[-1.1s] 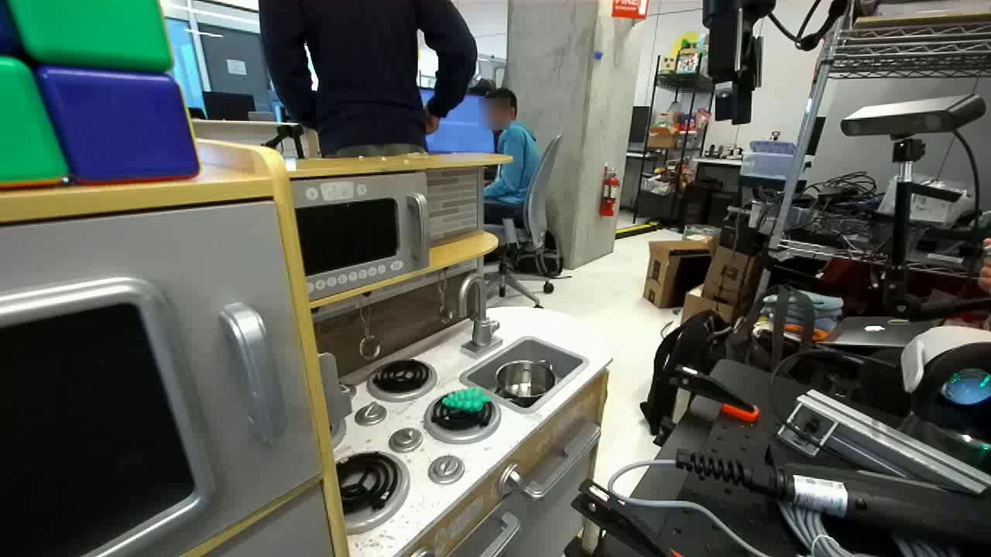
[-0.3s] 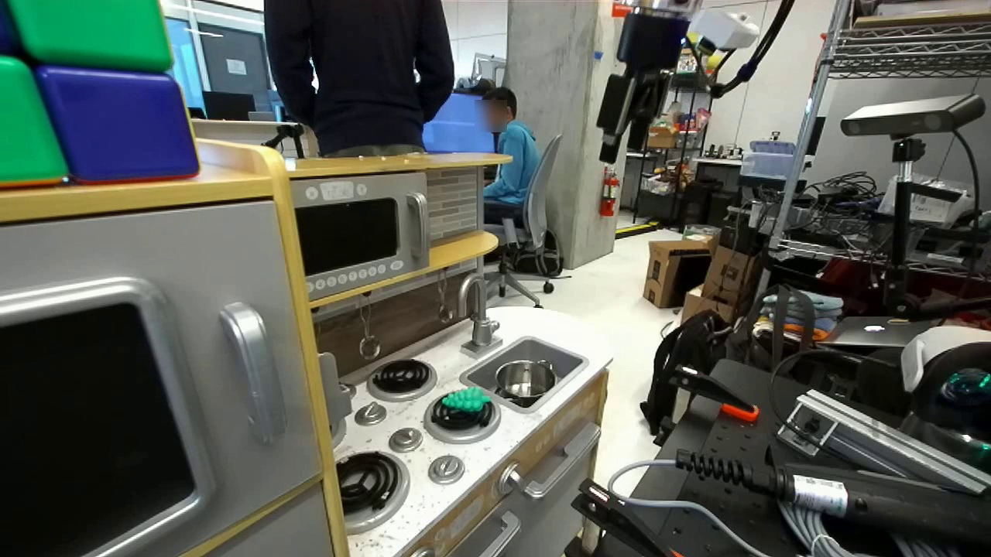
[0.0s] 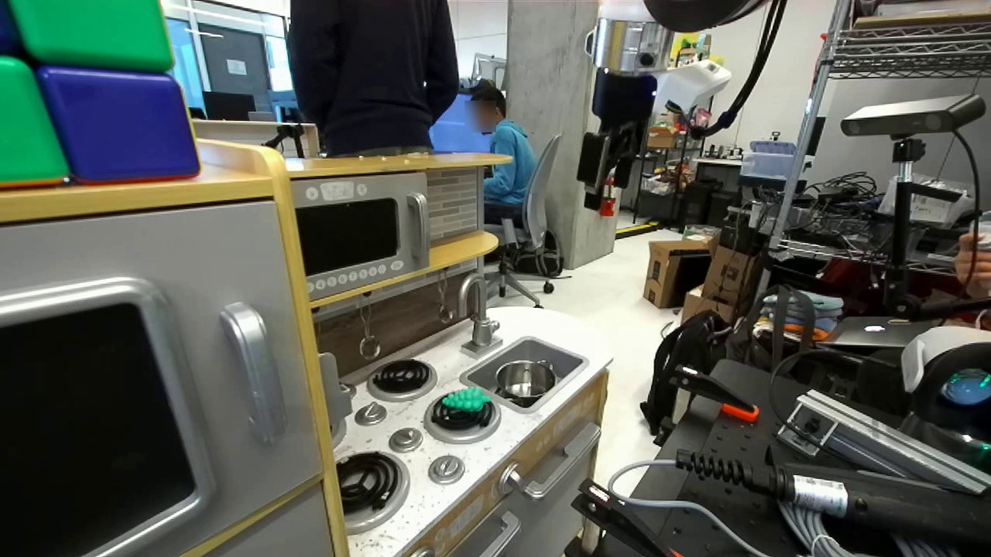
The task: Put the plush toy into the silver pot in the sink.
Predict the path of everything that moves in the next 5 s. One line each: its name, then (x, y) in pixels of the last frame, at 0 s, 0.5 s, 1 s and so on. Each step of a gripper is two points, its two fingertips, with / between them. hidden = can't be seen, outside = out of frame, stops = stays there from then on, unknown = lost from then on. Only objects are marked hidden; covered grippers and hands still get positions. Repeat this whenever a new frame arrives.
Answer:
gripper: (619, 186)/(593, 207) (615, 181)/(608, 204) (599, 185)/(605, 207) (591, 214)/(589, 235) (552, 272)/(539, 298) (529, 289)/(516, 320) (529, 286)/(530, 315) (511, 312)/(522, 339) (498, 374)/(493, 407) (470, 377)/(450, 409) (462, 355)/(431, 381)

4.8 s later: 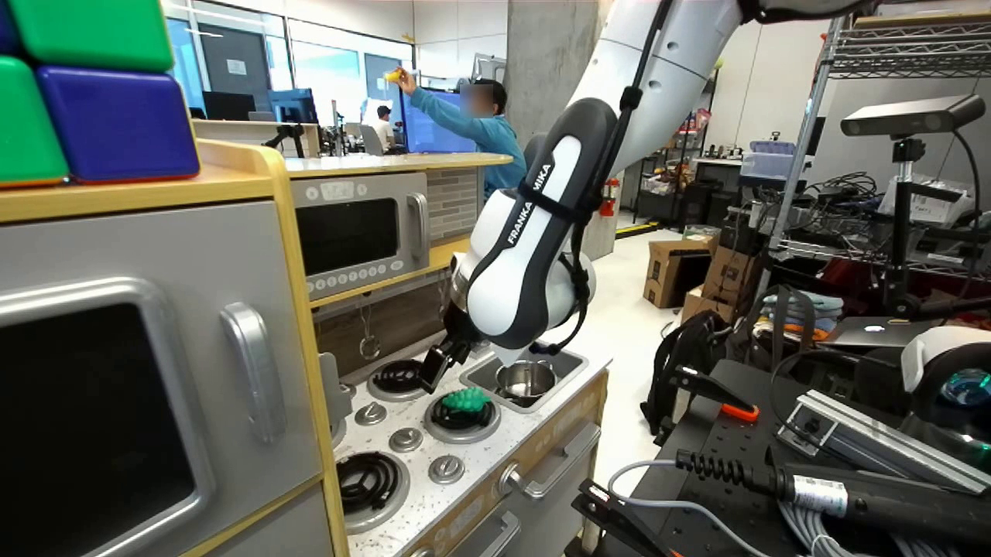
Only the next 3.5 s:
green plush toy: (466, 399) (466, 399) (466, 399) (475, 396) (511, 371) (540, 356) (538, 372) (528, 375)
gripper: (457, 362)/(429, 389) (471, 356)/(439, 382) (482, 382)/(451, 411) (474, 397)/(457, 413) (510, 361)/(492, 372) (550, 354)/(531, 362) (551, 373)/(530, 379) (543, 376)/(521, 379)

